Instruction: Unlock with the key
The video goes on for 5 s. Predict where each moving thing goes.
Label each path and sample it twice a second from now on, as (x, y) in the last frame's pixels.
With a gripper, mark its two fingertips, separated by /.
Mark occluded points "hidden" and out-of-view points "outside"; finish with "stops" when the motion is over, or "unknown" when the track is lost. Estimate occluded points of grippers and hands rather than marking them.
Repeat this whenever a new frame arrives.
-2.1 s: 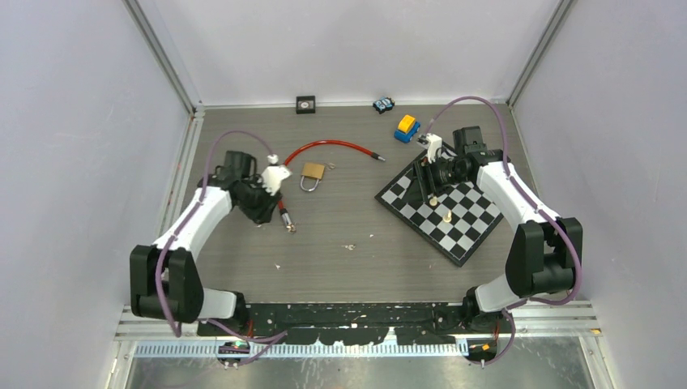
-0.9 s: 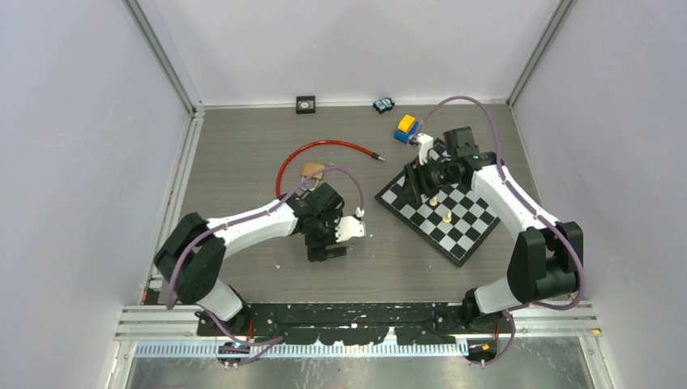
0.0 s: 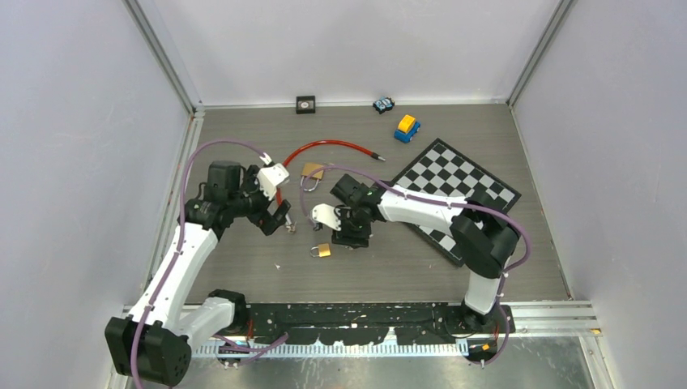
small silver key: (349, 246) hidden hidden hidden (350, 232) (353, 205) (354, 201) (354, 200) (354, 200) (354, 204) (356, 206)
robot's left gripper: (266, 196)/(286, 219) (265, 198)/(285, 222) (264, 198)/(284, 221) (264, 198)/(285, 221) (263, 191)/(287, 211) (314, 177)/(326, 184) (347, 190)/(354, 193) (353, 193)/(355, 194) (354, 193)/(354, 193) (351, 195)/(351, 195) (355, 200)/(355, 200)
robot's right gripper: (355, 247)/(354, 231) (355, 252)/(352, 238) (354, 251)/(352, 240) (353, 245)/(353, 243) (360, 232)/(360, 232) (358, 204)/(358, 204) (357, 200)/(357, 200) (357, 198)/(357, 198) (357, 198)/(357, 198) (362, 194)/(371, 183) (355, 199)/(358, 193)

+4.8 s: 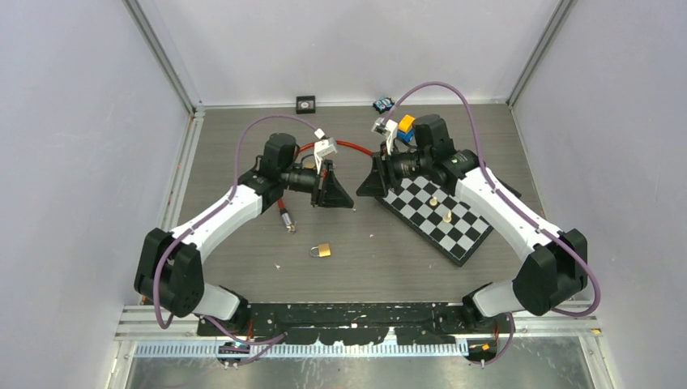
robot's right gripper: (357, 193)/(363, 185) (354, 202)/(356, 196) (355, 204)/(355, 201) (355, 204)/(356, 203) (358, 210)/(359, 203) (357, 205)/(359, 198) (355, 204)/(357, 198) (353, 206)/(353, 205) stops

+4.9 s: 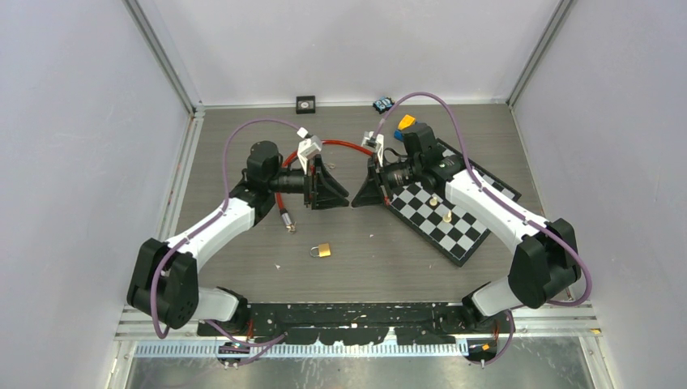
small silver key: (351, 206) (351, 206) (351, 205) (350, 204) (351, 203) (351, 204) (350, 205) (350, 207) (354, 210) (364, 219) (378, 216)
robot's left gripper: (348, 194)/(349, 202) (348, 200)/(348, 203) (348, 200)/(348, 202) (348, 200)/(348, 201) (348, 200)/(348, 200) (348, 199)/(348, 200) (348, 199)/(348, 200) (348, 200)/(348, 200) (347, 195)/(348, 206) (333, 203)/(335, 224) (325, 236)/(325, 263)
robot's right gripper: (352, 204)/(352, 204) (353, 203)/(353, 203) (353, 203)/(353, 203) (353, 203)/(353, 203) (354, 204)/(356, 195) (351, 205)/(352, 199) (350, 205)/(351, 203) (351, 204)/(351, 204) (355, 208)/(355, 208) (367, 216)/(367, 216) (380, 212)/(380, 212)

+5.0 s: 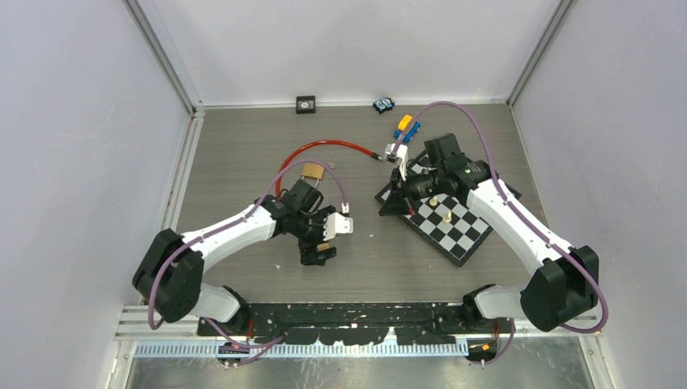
small silver key: (378, 216) (378, 216) (378, 217) (379, 214) (369, 217) (351, 236) (351, 233) (361, 232) (367, 233) hidden hidden
small brass padlock: (321, 250) hidden hidden hidden hidden (334, 228) (333, 230) (333, 235) (332, 240) (332, 237) hidden
robot's left gripper: (325, 236)/(325, 263) (322, 241)/(323, 265) (323, 247)/(324, 257) (325, 242)/(324, 253) (333, 229)/(332, 241) (334, 221)/(333, 233) (336, 225)/(333, 237) (336, 231)/(334, 244) stops
robot's right gripper: (380, 212)/(380, 212) (380, 212)/(380, 212) (381, 213)/(381, 212) (382, 209)/(382, 209) (371, 217)/(371, 217) (355, 240)/(355, 240) (355, 236)/(355, 235) (364, 228)/(364, 228) (371, 226)/(371, 226) (365, 231)/(365, 230) (360, 230)/(360, 229)

